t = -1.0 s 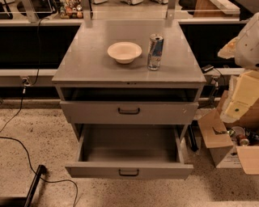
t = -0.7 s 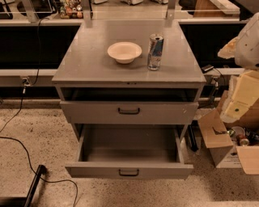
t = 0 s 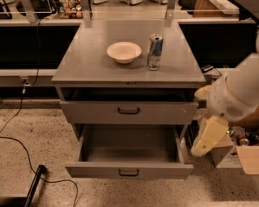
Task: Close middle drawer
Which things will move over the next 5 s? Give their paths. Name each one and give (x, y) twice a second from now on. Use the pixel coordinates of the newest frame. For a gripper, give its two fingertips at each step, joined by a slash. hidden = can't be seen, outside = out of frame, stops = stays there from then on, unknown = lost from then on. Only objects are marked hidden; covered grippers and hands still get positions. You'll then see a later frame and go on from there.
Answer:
robot gripper: (195, 95)/(195, 153) (193, 101)/(191, 158) (185, 112)/(181, 169) (176, 126)/(171, 182) (172, 135)/(167, 189) (167, 143)/(165, 197) (165, 150)/(165, 203) (166, 156)/(167, 205) (170, 169)/(172, 205) (170, 179)/(171, 205) (168, 189)/(170, 205)

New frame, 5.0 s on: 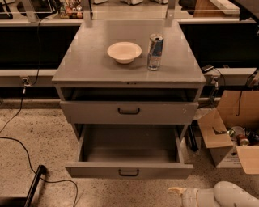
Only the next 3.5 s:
gray drawer with black handle: (129, 154) (129, 154) (129, 154) (129, 152) (129, 149) (129, 144) (129, 138) (129, 136)
robot gripper: (168, 189)/(170, 205) (166, 195)/(167, 203) (165, 184)/(165, 188) (163, 173)/(163, 175) (161, 165)/(162, 166) (160, 155)/(160, 157) (158, 144)/(159, 146) (156, 141)/(157, 143)

